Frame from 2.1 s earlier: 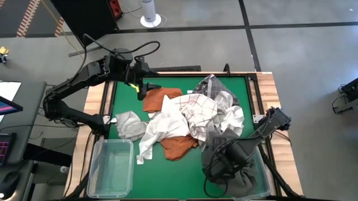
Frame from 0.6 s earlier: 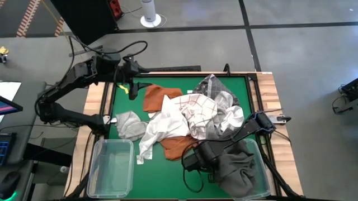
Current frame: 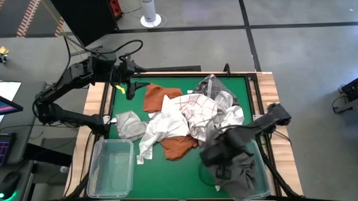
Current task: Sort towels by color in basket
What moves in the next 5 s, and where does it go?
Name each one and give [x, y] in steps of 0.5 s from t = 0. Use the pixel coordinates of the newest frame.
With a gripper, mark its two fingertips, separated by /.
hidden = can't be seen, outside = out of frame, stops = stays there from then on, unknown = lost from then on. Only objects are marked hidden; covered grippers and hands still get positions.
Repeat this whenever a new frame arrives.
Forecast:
robot's right gripper: [222, 163]/[222, 163] [243, 173]/[243, 173] [244, 168]/[244, 168] [243, 168]/[243, 167] [245, 173]/[248, 167] [243, 156]/[247, 150] [231, 138]/[235, 132] [224, 136]/[228, 131] [227, 142]/[227, 142] [252, 166]/[252, 166] [244, 169]/[244, 169]

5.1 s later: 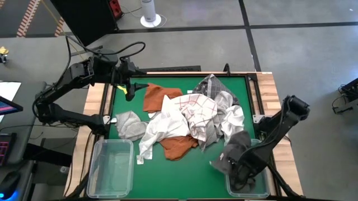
dark gray towel: [237, 161] [241, 164] [241, 164] [241, 163] [241, 163] stops
robot's right gripper: [243, 170]/[243, 170] [236, 171]/[237, 171] [246, 166]/[250, 163] [228, 162]/[230, 157] [215, 161]/[217, 156] [219, 162]/[220, 159] [226, 161]/[226, 161] [224, 156]/[224, 156] [235, 163]/[235, 163] [249, 165]/[250, 162] [230, 153]/[232, 150]

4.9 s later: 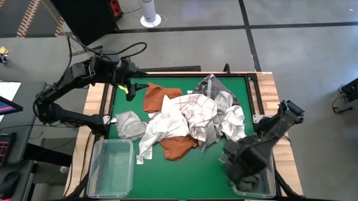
robot's left gripper: [147, 75]/[149, 86] [147, 76]/[149, 87] [147, 76]/[149, 87] [147, 76]/[149, 87] [147, 76]/[149, 87] [153, 77]/[154, 88] [168, 88]/[169, 99] [173, 99]/[172, 110] [172, 112]/[170, 122] [167, 118]/[166, 129] [165, 118]/[164, 129]
robot's right gripper: [233, 156]/[235, 152] [227, 150]/[229, 146] [230, 153]/[230, 149] [231, 154]/[231, 150] [231, 152]/[231, 152] [243, 160]/[243, 160] [264, 166]/[264, 166] [252, 166]/[253, 165] [256, 168]/[258, 164] [245, 155]/[247, 151] [239, 158]/[240, 156]

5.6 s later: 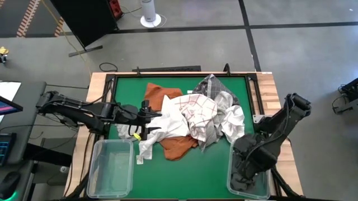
white towel: [164, 126] [164, 126] [164, 126] [164, 126] [164, 126] [165, 126] [160, 124] [129, 122] [116, 148] [125, 154] [125, 156]
robot's left gripper: [162, 116]/[161, 127] [161, 117]/[160, 127] [161, 117]/[160, 128] [161, 122]/[159, 133] [160, 123]/[160, 133] [165, 126]/[165, 135] [163, 120]/[163, 120] [108, 111]/[108, 111] [116, 140]/[116, 140] [111, 149]/[111, 149] [107, 161]/[107, 161]
robot's right gripper: [244, 153]/[245, 151] [242, 165]/[243, 164] [246, 162]/[248, 160] [229, 138]/[230, 136] [205, 116]/[207, 114] [203, 115]/[205, 113] [203, 118]/[205, 116] [204, 105]/[206, 103] [204, 103]/[206, 101] [205, 109]/[207, 107] [205, 106]/[207, 105]

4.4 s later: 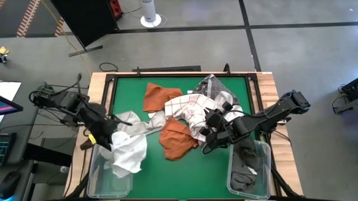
white towel: [125, 153] [126, 156] [119, 156] [121, 159] [122, 161] [122, 163] stops
clear plastic bin: [111, 168] [111, 168] [111, 168] [114, 168] [117, 167] stops
robot's left gripper: [112, 151]/[112, 151] [109, 156]/[109, 156] [110, 167]/[110, 167] [114, 167]/[114, 168] [114, 165]/[114, 167] [112, 166]/[110, 172] [133, 127]/[133, 133] [154, 110]/[154, 116] [173, 110]/[172, 115] [185, 107]/[184, 112] [189, 113]/[188, 116]
robot's right gripper: [204, 108]/[206, 107] [205, 106]/[207, 104] [206, 103]/[208, 102] [202, 103]/[204, 102] [201, 109]/[202, 108] [201, 110]/[202, 108] [200, 110]/[202, 108] [202, 112]/[203, 110] [208, 111]/[209, 109] [219, 117]/[220, 115] [219, 115]/[220, 113]

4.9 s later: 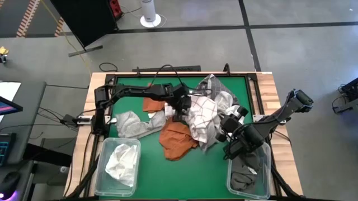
white towel with red checks: [195, 114] [197, 114] [170, 104] [143, 111] [132, 128] [129, 143] [128, 150] [130, 152] stops
robot's left gripper: [188, 111]/[187, 115] [194, 111]/[194, 112] [169, 83]/[169, 83] [132, 86]/[132, 86] [118, 121]/[118, 121] [107, 132]/[107, 132] [107, 141]/[107, 141] [113, 156]/[113, 157] [121, 156]/[120, 163] [127, 155]/[124, 164] [143, 145]/[140, 154]
robot's right gripper: [219, 115]/[220, 113] [218, 115]/[220, 113] [217, 112]/[218, 110] [215, 107]/[217, 105] [215, 104]/[217, 102] [215, 104]/[217, 103] [215, 104]/[217, 102] [215, 104]/[217, 102] [215, 103]/[217, 102] [214, 102]/[216, 100] [202, 110]/[203, 108]

